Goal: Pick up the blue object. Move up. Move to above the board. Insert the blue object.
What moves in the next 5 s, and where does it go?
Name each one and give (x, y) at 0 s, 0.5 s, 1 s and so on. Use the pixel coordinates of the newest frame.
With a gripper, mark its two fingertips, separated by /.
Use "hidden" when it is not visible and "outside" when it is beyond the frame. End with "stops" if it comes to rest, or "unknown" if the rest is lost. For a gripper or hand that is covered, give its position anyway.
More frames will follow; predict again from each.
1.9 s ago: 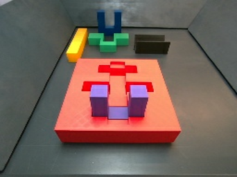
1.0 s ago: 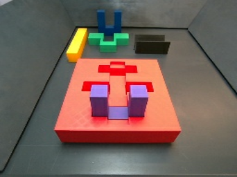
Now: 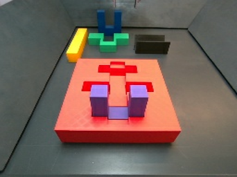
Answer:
blue U-shaped block: (109, 23) (109, 23) (109, 23) (110, 23) (112, 23) (113, 22) (114, 21) (114, 17) hidden hidden hidden
gripper: (135, 7)/(115, 6) (132, 10)/(112, 9) (131, 17)/(112, 15) (131, 20)/(112, 19) (126, 20)/(117, 19) (126, 20)/(117, 19) (127, 19)/(118, 19) (126, 14)/(118, 13) outside outside outside

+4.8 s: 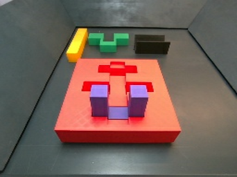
blue U-shaped block: hidden hidden hidden (96, 1) (107, 12) (118, 24) (126, 35) (121, 45) (119, 50) (120, 52) (122, 52)
gripper: outside outside outside outside outside (162, 5)/(143, 7) (146, 32)/(129, 33) (145, 41)/(129, 42) (140, 47)/(125, 47) (141, 48)/(126, 48) (146, 49)/(131, 49)

